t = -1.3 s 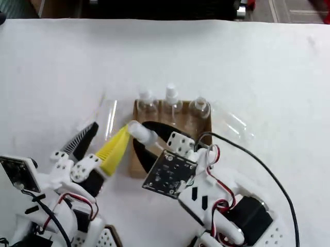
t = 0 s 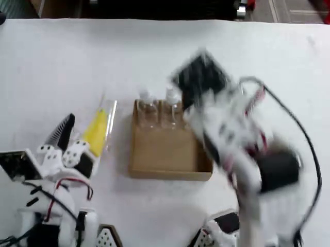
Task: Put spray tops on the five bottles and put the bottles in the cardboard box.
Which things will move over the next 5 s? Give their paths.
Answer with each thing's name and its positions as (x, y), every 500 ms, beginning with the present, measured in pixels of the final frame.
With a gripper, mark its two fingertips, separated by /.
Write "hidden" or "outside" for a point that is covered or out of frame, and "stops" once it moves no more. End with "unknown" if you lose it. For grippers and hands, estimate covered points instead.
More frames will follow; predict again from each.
left gripper: (72, 114)/(103, 109) (69, 109)/(97, 104) (66, 105)/(92, 98) (63, 100)/(87, 93) stops
right gripper: (184, 91)/(195, 82) (186, 85)/(197, 78) (188, 80)/(200, 73) (190, 75)/(202, 69) (188, 75)/(202, 70) (190, 80)/(203, 74) (192, 85)/(205, 79) (193, 89)/(206, 84) (193, 91)/(206, 86) (195, 93)/(208, 89) (194, 94)/(207, 91)

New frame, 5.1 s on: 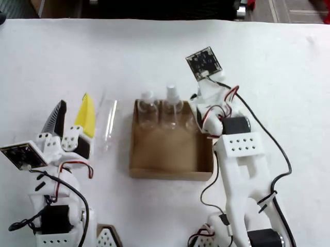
white spray top with tube: hidden hidden hidden (203, 90) (201, 96) (200, 101) hidden (196, 103) stops
right gripper: (194, 95)/(207, 91) (194, 92)/(208, 89) (195, 89)/(209, 87) (195, 86)/(209, 85) (194, 92)/(208, 90) (193, 95)/(209, 92) (191, 90)/(223, 84) (201, 85)/(246, 78) (264, 106)/(311, 120) (282, 119)/(317, 132) (271, 136)/(304, 144)

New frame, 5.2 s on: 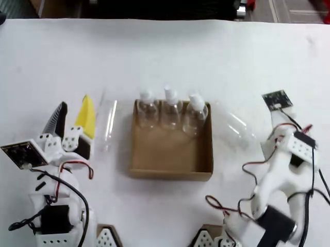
clear plastic bottle: (233, 126) (233, 126) (233, 126) (232, 125) (229, 125) (244, 117) (269, 97) (222, 94) (166, 94) (137, 111) (142, 126)
left gripper: (64, 102)/(87, 95) (65, 102)/(88, 95) (66, 101)/(88, 95) (66, 101)/(88, 95) (66, 101)/(88, 95) (66, 101)/(88, 95) (89, 110)/(113, 110) (91, 124)/(118, 127) (99, 132)/(127, 141) (108, 126)/(137, 137) (106, 122)/(135, 133)
right gripper: (265, 144)/(296, 148) (243, 149)/(276, 140) (234, 150)/(264, 133) (239, 146)/(258, 133) (239, 144)/(250, 135) (257, 140)/(268, 132) (280, 126)/(293, 117) (240, 129)/(254, 117) (183, 122)/(196, 110) (164, 134)/(176, 122) (165, 156)/(175, 140)

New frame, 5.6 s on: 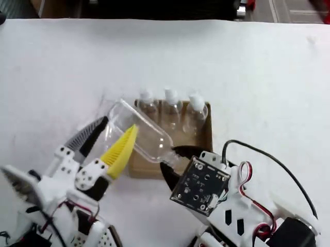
clear plastic bottle: (143, 133) (152, 138) (152, 137) (152, 136) (151, 139) hidden hidden hidden (152, 141) stops
left gripper: (107, 117)/(136, 125) (113, 118)/(141, 122) (82, 108)/(108, 106) (57, 99)/(81, 92) (58, 96)/(82, 89) (58, 96)/(82, 89) (58, 96)/(82, 89) (58, 96)/(82, 89) (58, 96)/(82, 89) (58, 96)/(82, 89) (59, 97)/(78, 91)
right gripper: (161, 162)/(172, 148) (160, 154)/(170, 139) (156, 144)/(168, 132) (152, 136)/(165, 127) (146, 139)/(161, 128) (145, 138)/(160, 128) (146, 139)/(160, 129) (147, 139)/(162, 129) (150, 136)/(167, 126) (209, 124)/(234, 120) (224, 123)/(249, 122)

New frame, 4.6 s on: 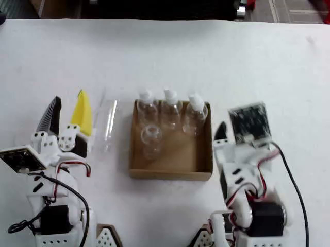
white spray top with tube: hidden hidden hidden (81, 129) (81, 129) (81, 129) (81, 129) (81, 129) (81, 129) (76, 129) (72, 130)
left gripper: (58, 96)/(82, 89) (59, 97)/(77, 91) (38, 113)/(59, 112) (29, 127)/(52, 129) (33, 137)/(58, 132) (32, 141)/(61, 129) (37, 139)/(64, 127) (56, 136)/(79, 126) (71, 137)/(91, 127) (69, 139)/(88, 128) (66, 140)/(84, 128)
right gripper: (224, 121)/(251, 118) (224, 123)/(249, 122) (222, 124)/(246, 124) stops

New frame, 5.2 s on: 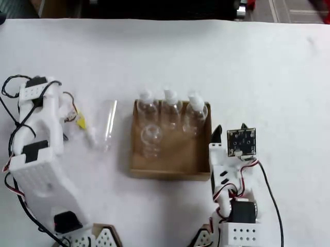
white spray top with tube: (72, 130) (68, 132) (63, 131) hidden (104, 113) (110, 138) (123, 126) (145, 123) (153, 130) (150, 133) (156, 133)
left gripper: (68, 140)/(85, 129) (65, 142)/(75, 137) (58, 131)/(70, 128) (70, 110)/(83, 111) (92, 114)/(105, 122) (98, 137)/(110, 148) (112, 127)/(126, 137) (134, 126)/(147, 136) (140, 132)/(152, 144) (135, 137)/(147, 149) (138, 139)/(150, 151)
right gripper: (220, 125)/(243, 123) (220, 125)/(243, 123) (220, 125)/(243, 123) (220, 125)/(243, 123) (221, 122)/(237, 122) (232, 113)/(237, 113) (237, 139)/(243, 136) (190, 156)/(195, 150) (152, 136)/(157, 130) (141, 112)/(146, 107) (144, 112)/(149, 107)

